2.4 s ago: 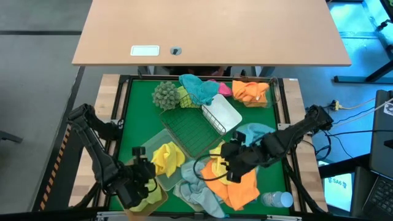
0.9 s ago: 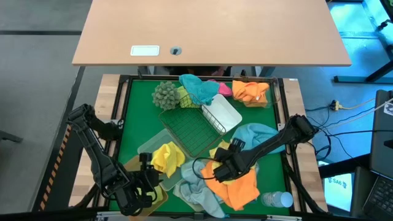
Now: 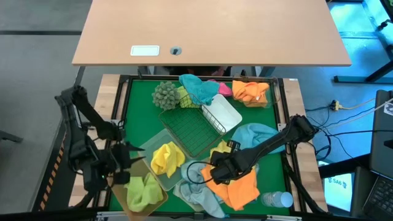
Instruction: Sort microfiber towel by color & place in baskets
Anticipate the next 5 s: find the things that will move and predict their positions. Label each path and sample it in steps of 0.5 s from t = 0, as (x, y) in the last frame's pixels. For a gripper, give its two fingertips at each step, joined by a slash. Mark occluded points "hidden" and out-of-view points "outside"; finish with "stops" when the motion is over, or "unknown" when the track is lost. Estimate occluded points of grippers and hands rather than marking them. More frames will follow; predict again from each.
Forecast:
yellow towel: (223, 161) (213, 165) (187, 165) (168, 155) (164, 159) stops
robot's left gripper: (145, 151)/(145, 157) (146, 146)/(147, 151) (148, 149)/(148, 153) (148, 149)/(148, 154) (148, 150)/(148, 154) (148, 150)/(148, 155) (148, 150)/(148, 155) (150, 154)/(150, 159) (156, 155)/(156, 159) stops
robot's right gripper: (222, 160)/(223, 159) (208, 165)/(208, 165) (179, 156)/(179, 156) (162, 140)/(162, 140) (157, 148)/(157, 148) (164, 151)/(164, 150) (164, 155)/(164, 153) (167, 157)/(167, 147) (178, 141)/(179, 131) (204, 109)/(205, 100) (210, 102)/(210, 93)

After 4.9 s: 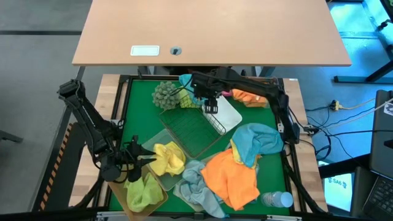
teal towel: (199, 89) (199, 89) (198, 89) (196, 87) (194, 82) (195, 75) (192, 123) (187, 134) stops
robot's left gripper: (156, 154)/(156, 159) (156, 154)/(156, 159) (156, 154)/(156, 159) (156, 153)/(156, 158) (156, 152)/(157, 157) (156, 150)/(157, 155) (156, 150)/(157, 155) (157, 152)/(157, 156) (158, 151)/(159, 155) (164, 153)/(165, 157) (162, 154)/(163, 158)
robot's right gripper: (208, 103)/(209, 94) (209, 104)/(209, 96) (210, 102)/(210, 97) (209, 92)/(209, 91) (196, 63)/(197, 63) (199, 54)/(199, 54) (194, 100)/(194, 100) (187, 116)/(187, 116) (187, 123)/(187, 122) (187, 126)/(187, 119) (191, 117)/(191, 108)

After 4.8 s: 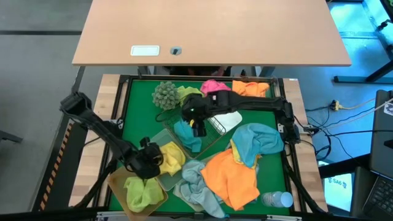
pink towel: (216, 90) (216, 90) (216, 90) (216, 90) (216, 90) (216, 90) (215, 88) (217, 81) (217, 81) (218, 87) (223, 93)
robot's right gripper: (189, 123)/(188, 114) (201, 105)/(201, 95) (209, 82)/(211, 75) (212, 80)/(215, 75) (211, 85)/(213, 79) (212, 88)/(213, 84) (213, 85)/(213, 84) (217, 70)/(217, 70) (222, 63)/(222, 63) (222, 73)/(222, 73) (229, 77)/(229, 77)

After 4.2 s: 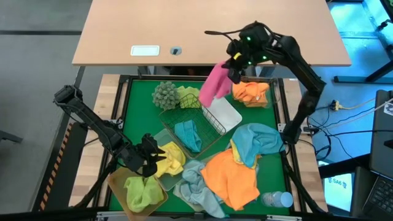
pink towel: (216, 84) (220, 90) (225, 95) (228, 100) (225, 102) (222, 107) (222, 115) stops
robot's right gripper: (222, 66)/(222, 66) (224, 77)/(224, 76) (233, 76)/(233, 76) (234, 80)/(235, 80) (226, 82)/(226, 82) (220, 91)/(220, 91) (219, 111)/(219, 111) (219, 116)/(220, 115) (220, 118)/(221, 111) (222, 113)/(226, 104) (230, 134)/(231, 122)

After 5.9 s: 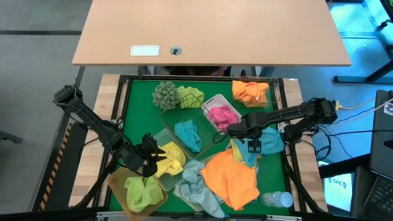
sky blue towel: (257, 142) (258, 143) (257, 143) (242, 136) (216, 118) (197, 127) (193, 135) stops
robot's right gripper: (254, 143)/(254, 132) (252, 144)/(252, 135) (251, 145)/(251, 144) (239, 137)/(239, 137) (223, 108)/(223, 108) (203, 116)/(203, 116) (200, 128)/(200, 128) (199, 130)/(199, 128) (199, 130)/(198, 123) (206, 141)/(207, 133) (233, 165)/(232, 156)

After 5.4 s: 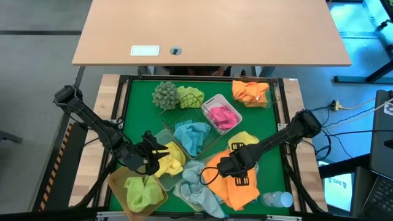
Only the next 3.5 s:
yellow towel: (244, 149) (244, 149) (244, 149) (240, 151) (230, 153) (219, 157) (207, 160) (202, 159)
robot's left gripper: (168, 149)/(169, 153) (168, 149)/(169, 153) (168, 149)/(169, 153) (171, 151)/(172, 156) (177, 153)/(177, 158) (186, 147)/(185, 152) (194, 150)/(193, 156) (194, 152)/(193, 158)
robot's right gripper: (238, 170)/(237, 162) (241, 166)/(241, 158) (242, 161)/(242, 159) (240, 159)/(240, 159) (224, 155)/(224, 155) (212, 156)/(212, 156) (203, 150)/(203, 150) (191, 146)/(191, 146)

